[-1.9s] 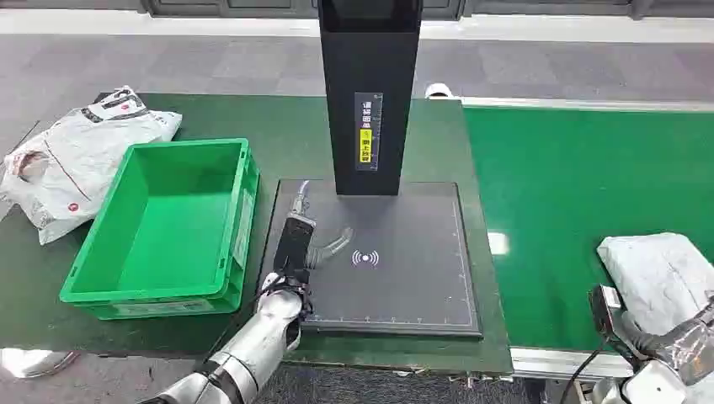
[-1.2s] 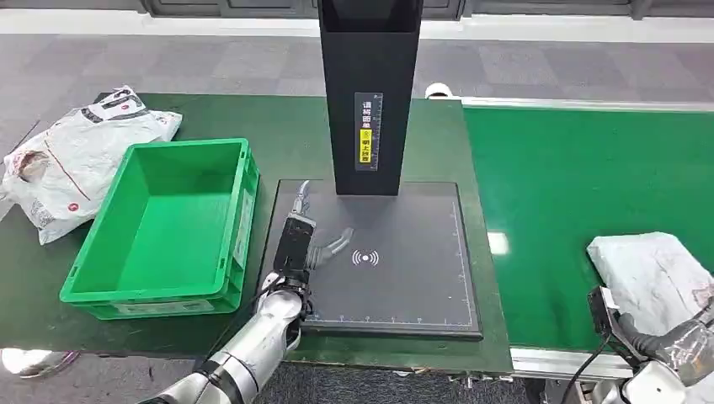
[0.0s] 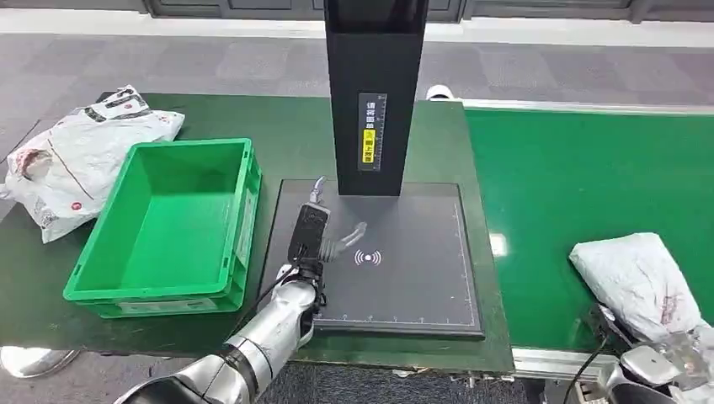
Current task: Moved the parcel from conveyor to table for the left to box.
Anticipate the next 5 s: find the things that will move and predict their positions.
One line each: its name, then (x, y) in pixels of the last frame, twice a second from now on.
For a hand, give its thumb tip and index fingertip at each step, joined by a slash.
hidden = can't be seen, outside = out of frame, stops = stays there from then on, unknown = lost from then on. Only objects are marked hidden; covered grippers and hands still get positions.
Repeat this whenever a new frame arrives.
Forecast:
white stained parcel: (639, 290) (629, 291) (587, 262) (433, 221) (397, 248) (392, 251) (394, 251) (407, 248) (419, 246) (432, 252) (429, 248)
white parcel with brown stain: hidden hidden (712, 231) (710, 235) (707, 243) (706, 253) (705, 261) (703, 266) (702, 271) (700, 276) (698, 281)
left robot hand: (364, 224)/(322, 177) (359, 223)/(318, 176) (351, 220)/(308, 174) (343, 206)/(297, 160) (336, 204)/(290, 158) (333, 204)/(287, 158) (345, 215)/(304, 164) (380, 243)/(349, 179) (414, 270)/(394, 194) (423, 280)/(419, 222) (418, 276)/(424, 232)
right robot hand: (627, 328)/(683, 328) (614, 318)/(658, 311) (563, 263)/(612, 238) (474, 246)/(493, 182) (395, 257)/(417, 221) (391, 262)/(398, 220) (400, 262)/(405, 216) (428, 255)/(450, 205) (456, 248)/(494, 194) (458, 251)/(497, 204) (461, 253)/(504, 211)

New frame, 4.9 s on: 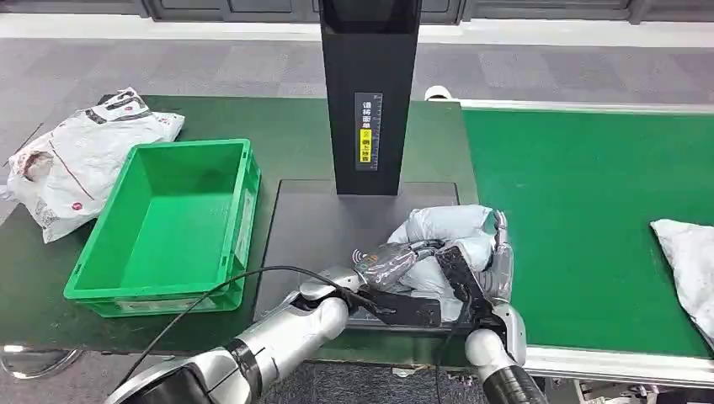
white stained parcel: (442, 257) (377, 211) (312, 165) (169, 151) (93, 165) (125, 192) (125, 194) (126, 196) stops
white parcel with brown stain: (698, 280) (695, 283) (692, 286) (689, 287) (683, 288) (676, 288) (671, 288) (666, 288) (661, 288) (656, 288) (649, 289)
left robot hand: (430, 288)/(440, 244) (372, 230)/(364, 184) (315, 171)/(288, 123) (182, 165)/(141, 119) (136, 188)/(100, 143) (201, 201)/(181, 162) (194, 165)/(163, 145) (220, 159)/(183, 142) (294, 198)/(260, 162) (354, 231)/(324, 180) (361, 238)/(332, 190)
right robot hand: (460, 254)/(499, 212) (468, 247)/(523, 207) (477, 239)/(547, 202) (493, 250)/(568, 218) (507, 258)/(583, 230) (513, 257)/(589, 229) (514, 258)/(590, 231) (527, 267)/(605, 241) (559, 287)/(641, 264) (588, 309)/(666, 290) (608, 334)/(652, 323)

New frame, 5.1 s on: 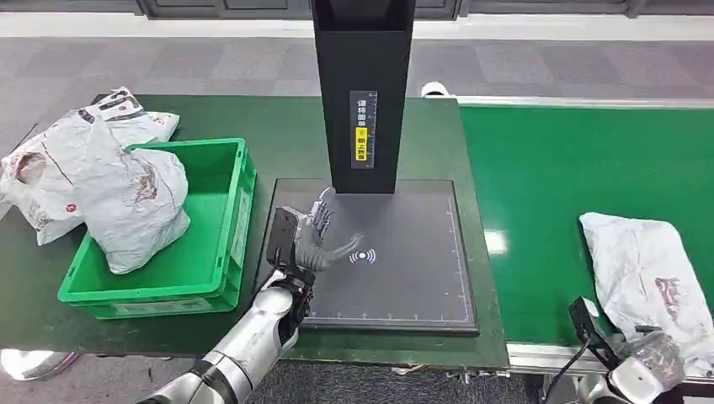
white parcel with brown stain: (647, 289) (648, 292) (537, 232) (399, 212) (394, 224) (392, 233) (392, 233) (391, 233) (385, 232) (380, 231) (319, 193)
white parcel with red streak: hidden hidden hidden (712, 221) (710, 228) (708, 237) (706, 245) (705, 253) (703, 261) (701, 268) (700, 275)
left robot hand: (360, 237)/(331, 189) (357, 235)/(327, 190) (343, 220)/(308, 172) (335, 200)/(295, 152) (332, 195)/(290, 146) (301, 184)/(249, 145) (336, 224)/(300, 161) (360, 253)/(340, 195) (350, 254)/(339, 211) (341, 254)/(338, 228) (280, 204)/(266, 180)
right robot hand: (614, 335)/(650, 327) (614, 324)/(653, 325) (533, 248)/(554, 232) (383, 242)/(399, 221) (359, 271)/(369, 218) (370, 251)/(394, 190) (410, 215)/(469, 154) (424, 210)/(484, 153) (437, 215)/(496, 162) (449, 220)/(508, 170) (460, 232)/(520, 183)

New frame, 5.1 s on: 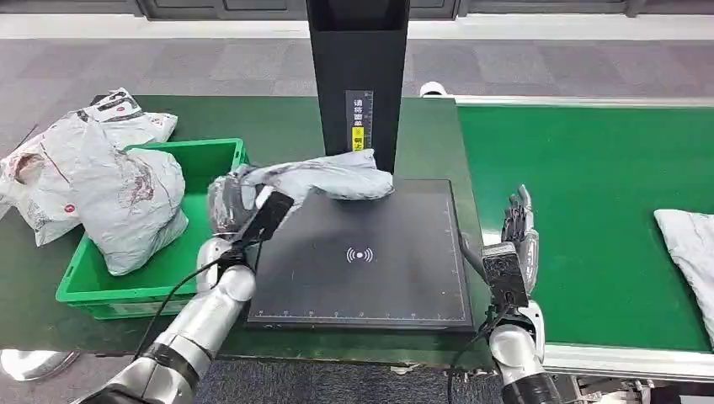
white parcel with brown stain: (303, 183) (187, 165) (131, 158) (165, 170) (192, 179) stops
white parcel with red streak: (700, 276) (697, 278) (695, 281) (692, 282) (688, 283) (683, 283) (677, 283) (673, 283) (668, 283) (663, 283) (658, 283)
left robot hand: (266, 192)/(248, 167) (155, 191)/(128, 169) (109, 193)/(74, 173) (160, 202)/(118, 182) (195, 207)/(149, 187) (166, 201)/(127, 176) (145, 194)/(110, 166) (156, 188)/(116, 162) (166, 182)/(122, 157) (239, 199)/(197, 159) (341, 247)/(311, 186)
right robot hand: (462, 234)/(522, 185) (471, 243)/(534, 197) (477, 250)/(541, 207) (479, 255)/(540, 213) (480, 257)/(540, 218) (484, 256)/(541, 218) (488, 254)/(543, 218) (497, 252)/(550, 218) (505, 250)/(557, 219) (516, 251)/(592, 219) (556, 276)/(643, 245)

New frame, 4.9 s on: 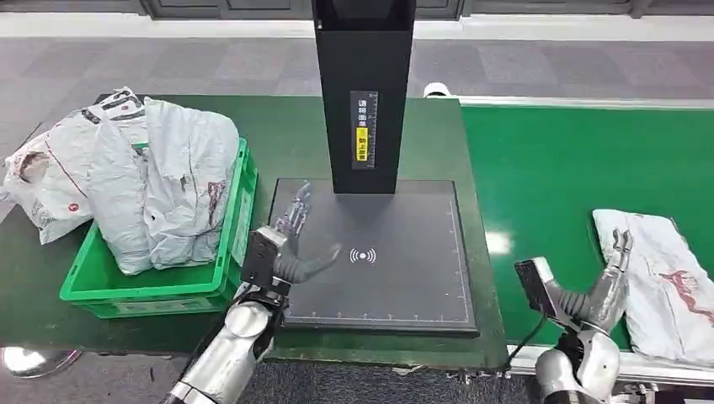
white parcel with red streak: (659, 283) (653, 282) (646, 281) (639, 281) (628, 278) (615, 275) (621, 237) (627, 200) (604, 179) (467, 223) (412, 247)
torn printed white mailer bag: (83, 162) (83, 162) (83, 162) (83, 162) (80, 164) (78, 169) (75, 171) (72, 174) stops
left robot hand: (338, 247)/(308, 184) (353, 250)/(321, 192) (354, 242)/(322, 185) (354, 241)/(321, 184) (356, 240)/(326, 184) (353, 239)/(322, 184) (348, 239)/(316, 185) (343, 240)/(310, 186) (339, 239)/(305, 185) (337, 232)/(302, 178) (339, 230)/(305, 176)
right robot hand: (540, 268)/(626, 231) (619, 307)/(712, 299) (637, 310)/(712, 325) (638, 310)/(712, 326) (623, 333)/(682, 324) (618, 325)/(658, 319) (629, 289)/(668, 284) (640, 252)/(677, 248) (621, 230)/(656, 225) (485, 267)/(513, 250) (438, 278)/(472, 248)

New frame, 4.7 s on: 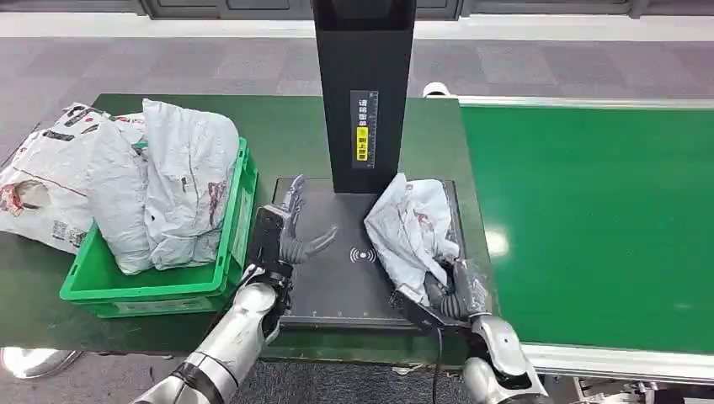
white parcel with red streak: (413, 241) (411, 250) (409, 260) (404, 258) (396, 250) (388, 241) (342, 190) (237, 145) (121, 146) (124, 177) (171, 194)
left robot hand: (336, 229)/(301, 175) (342, 231)/(307, 177) (348, 232)/(312, 179) (355, 240)/(325, 192) (363, 251)/(343, 211) (371, 261)/(361, 231) (325, 204)/(312, 177) (215, 145)/(191, 120) (99, 146)/(66, 126) (103, 176)/(73, 170) (194, 201)/(170, 182)
right robot hand: (431, 281)/(455, 260) (443, 276)/(484, 240) (455, 270)/(513, 219) (467, 264)/(534, 211) (479, 258)/(549, 210) (492, 252)/(565, 210) (498, 251)/(574, 213) (507, 255)/(584, 220) (519, 259)/(599, 226) (521, 257)/(604, 222) (515, 250)/(600, 212)

